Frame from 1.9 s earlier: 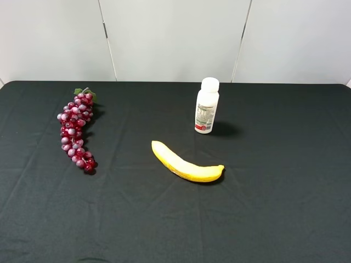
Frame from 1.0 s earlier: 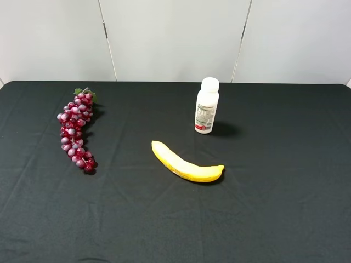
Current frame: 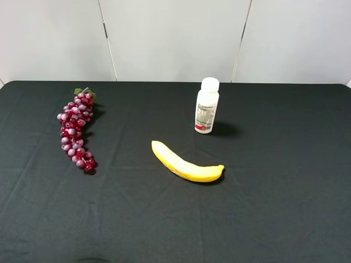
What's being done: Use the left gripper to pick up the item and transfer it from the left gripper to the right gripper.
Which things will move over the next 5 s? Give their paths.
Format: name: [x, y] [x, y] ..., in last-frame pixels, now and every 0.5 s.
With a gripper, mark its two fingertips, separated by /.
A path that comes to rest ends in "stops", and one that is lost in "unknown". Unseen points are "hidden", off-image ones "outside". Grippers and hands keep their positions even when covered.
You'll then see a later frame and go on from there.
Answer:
bunch of red grapes: [76, 126] [76, 126] [76, 126] [76, 126] [76, 126] [76, 125] [73, 121] [61, 115] [47, 104] [47, 92] [64, 92]
left gripper: outside [1, 150]/[13, 137] [15, 161]/[65, 151] [42, 159]/[88, 149] [54, 163]/[92, 153] [61, 158]/[81, 152] [58, 138]/[69, 134] [37, 105]/[48, 101] [15, 83]/[25, 79] [10, 70]/[21, 67] [29, 68]/[39, 65]

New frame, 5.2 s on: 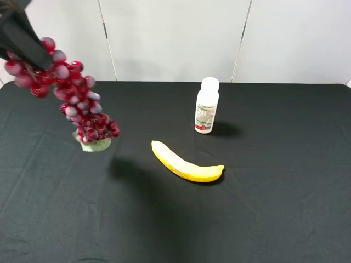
bunch of red grapes: [71, 94] [108, 117] [129, 116] [157, 115] [161, 115] [160, 113] [166, 105] [170, 100] [168, 102] [163, 106] [160, 109]
left gripper: [38, 69]/[48, 66] [79, 92]/[87, 91] [109, 93]/[117, 94] [130, 87]/[138, 87] [141, 90]/[149, 91] [146, 86]/[153, 86] [156, 74]/[164, 74] [163, 67]/[171, 67] [161, 67]/[177, 68] [158, 68]/[183, 72] [137, 69]/[169, 75]
right gripper: outside [343, 144]/[350, 122] [318, 116]/[350, 93] [256, 137]/[287, 105] [197, 152]/[226, 112] [165, 131]/[199, 98] [150, 123]/[185, 91] [140, 119]/[176, 88] [142, 116]/[170, 91] [146, 113]/[164, 97] [150, 111]/[161, 101]

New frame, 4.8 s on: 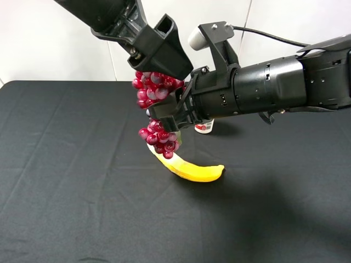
bunch of red grapes: [160, 109] [160, 108] [160, 107] [160, 106] [160, 106] [160, 106] [162, 107] [172, 119] [195, 135] [247, 140] [298, 137]
left gripper: [155, 68]/[187, 75] [100, 70]/[131, 76] [44, 71]/[76, 76] [0, 91]/[21, 96] outside outside outside outside outside outside outside
right gripper: [150, 111]/[161, 101] [150, 111]/[161, 101] [149, 111]/[161, 101] [149, 111]/[161, 101] [149, 111]/[161, 101] [149, 111]/[161, 101] [152, 111]/[163, 101] [162, 123]/[172, 112] [186, 138]/[195, 127] [237, 138]/[246, 127] [288, 129]/[298, 124]

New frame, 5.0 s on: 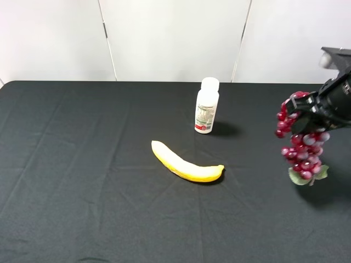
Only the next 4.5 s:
bunch of red grapes: [302, 136] [290, 138] [288, 151] [285, 161] stops
right gripper: [292, 129]/[302, 123] [283, 126]/[296, 124] [276, 145]/[294, 143] [269, 154]/[294, 152] [265, 137]/[300, 138] [281, 107]/[323, 108] [305, 85]/[350, 88] outside outside outside

